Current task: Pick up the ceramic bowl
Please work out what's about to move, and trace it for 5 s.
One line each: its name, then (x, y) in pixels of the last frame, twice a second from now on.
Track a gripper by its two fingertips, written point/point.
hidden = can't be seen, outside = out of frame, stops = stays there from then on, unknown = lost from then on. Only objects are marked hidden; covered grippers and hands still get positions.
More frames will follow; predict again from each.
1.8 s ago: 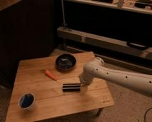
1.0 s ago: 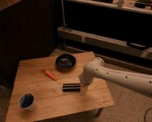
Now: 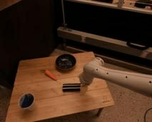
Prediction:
robot's right gripper: (81, 77)/(83, 93) (80, 73)/(84, 89) (80, 69)/(85, 85) (80, 69)/(85, 85) (81, 70)/(85, 85) (87, 70)/(82, 85) (89, 70)/(82, 83) (93, 70)/(82, 80) (99, 71)/(84, 74) (99, 72)/(84, 70) (96, 68)/(82, 65)

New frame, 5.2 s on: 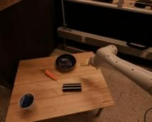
black ceramic bowl: (66, 62) (66, 62) (66, 62) (66, 62) (66, 62) (65, 62) (63, 62) (62, 64) (62, 67) (64, 68) (66, 70)
robot's right gripper: (96, 66)/(82, 63) (93, 61)/(80, 58) (84, 60)/(72, 57) (81, 62)/(70, 60) (80, 63)/(69, 61) (78, 63)/(68, 61) (75, 63)/(71, 62) (74, 64)/(70, 64) (73, 65)/(69, 65) (72, 64)/(71, 64) (78, 66)/(77, 66)

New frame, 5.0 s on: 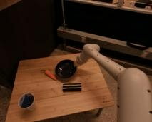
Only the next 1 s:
black ceramic bowl: (66, 70) (72, 71) (74, 61)
robot's right gripper: (78, 66)/(77, 66) (84, 65)/(83, 65) (85, 56)/(85, 56)

